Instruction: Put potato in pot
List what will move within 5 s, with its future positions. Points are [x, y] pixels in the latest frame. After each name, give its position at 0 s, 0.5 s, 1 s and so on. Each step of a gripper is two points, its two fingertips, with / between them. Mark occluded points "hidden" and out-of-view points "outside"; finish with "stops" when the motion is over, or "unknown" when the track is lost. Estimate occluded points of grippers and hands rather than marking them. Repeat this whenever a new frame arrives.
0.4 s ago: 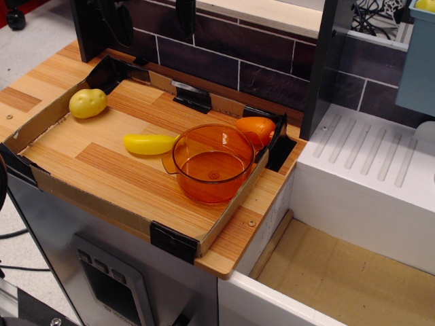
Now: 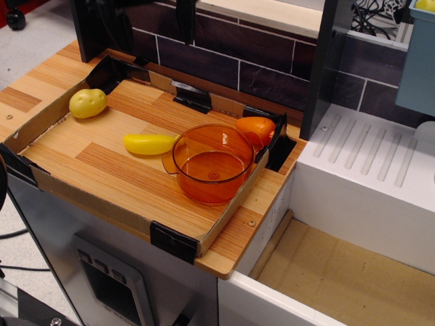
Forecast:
yellow toy potato: [88, 103] [88, 103] [88, 103] [88, 103] [88, 103] [89, 104] [90, 108] [94, 105] [101, 64] [153, 79] [197, 103]
black robot gripper: [126, 51]/[188, 43] [101, 46]/[148, 47] [75, 40]/[108, 51] [68, 50]/[95, 65] [73, 70]/[98, 85] [78, 89]/[102, 104] [83, 105]/[107, 120] [85, 100]/[108, 114] [89, 59]/[117, 72] [139, 76]/[174, 89] [184, 101]/[220, 115]

